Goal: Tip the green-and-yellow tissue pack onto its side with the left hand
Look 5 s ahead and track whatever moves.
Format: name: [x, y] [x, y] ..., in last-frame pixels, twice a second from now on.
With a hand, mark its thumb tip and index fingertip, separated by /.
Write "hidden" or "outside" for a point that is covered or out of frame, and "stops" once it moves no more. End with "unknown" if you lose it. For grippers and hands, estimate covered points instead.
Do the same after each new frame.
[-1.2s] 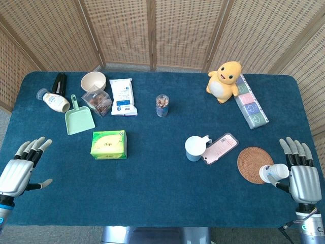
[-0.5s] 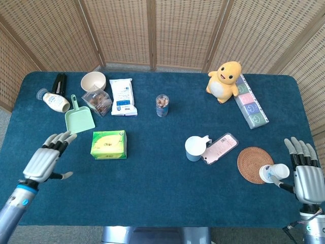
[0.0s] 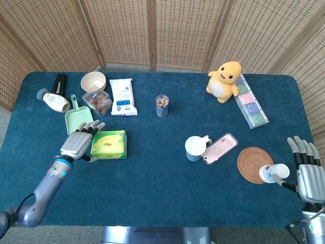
green-and-yellow tissue pack: [109, 145] [109, 147] [113, 160] [115, 173] [113, 171] [113, 160] [113, 161] [113, 161] [112, 162] [114, 171] [119, 178]
left hand: [96, 159]/[105, 124] [104, 157]/[110, 131] [109, 169]/[116, 145] [111, 181]/[118, 157] [109, 174]/[116, 148] [108, 159]/[116, 127] [105, 164]/[116, 130] [106, 181]/[121, 147] [109, 176]/[118, 150] [112, 179]/[118, 157] [116, 182]/[125, 159]
right hand: [273, 175]/[288, 138] [273, 175]/[288, 138] [272, 176]/[286, 139] [271, 177]/[284, 140] [270, 177]/[283, 140] stops

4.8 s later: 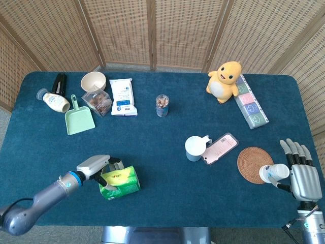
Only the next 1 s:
green-and-yellow tissue pack: [119, 182] [118, 170] [116, 159]
left hand: [116, 189]/[123, 167] [116, 173]/[126, 147] [110, 156]/[118, 124]

